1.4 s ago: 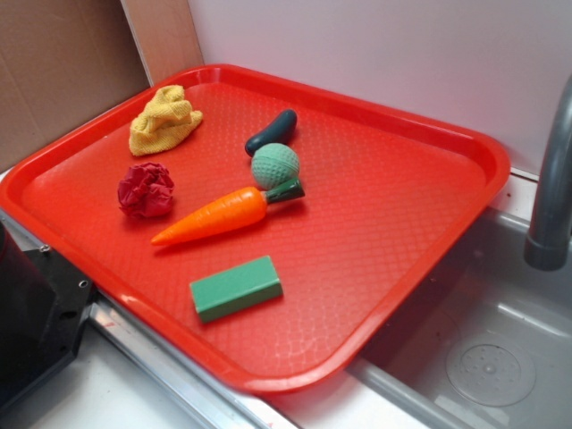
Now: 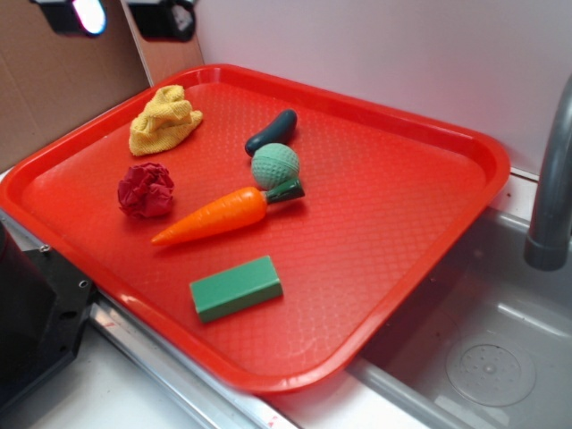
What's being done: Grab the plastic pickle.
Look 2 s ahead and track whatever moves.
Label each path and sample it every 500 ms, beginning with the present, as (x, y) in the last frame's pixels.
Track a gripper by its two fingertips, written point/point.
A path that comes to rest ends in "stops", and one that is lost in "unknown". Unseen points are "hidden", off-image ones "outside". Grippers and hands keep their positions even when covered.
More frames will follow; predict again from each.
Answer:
robot's right gripper: (108, 40)/(177, 44) (171, 82)/(236, 88) (215, 121)/(274, 132) (251, 141)/(300, 152) (263, 144)/(293, 152)

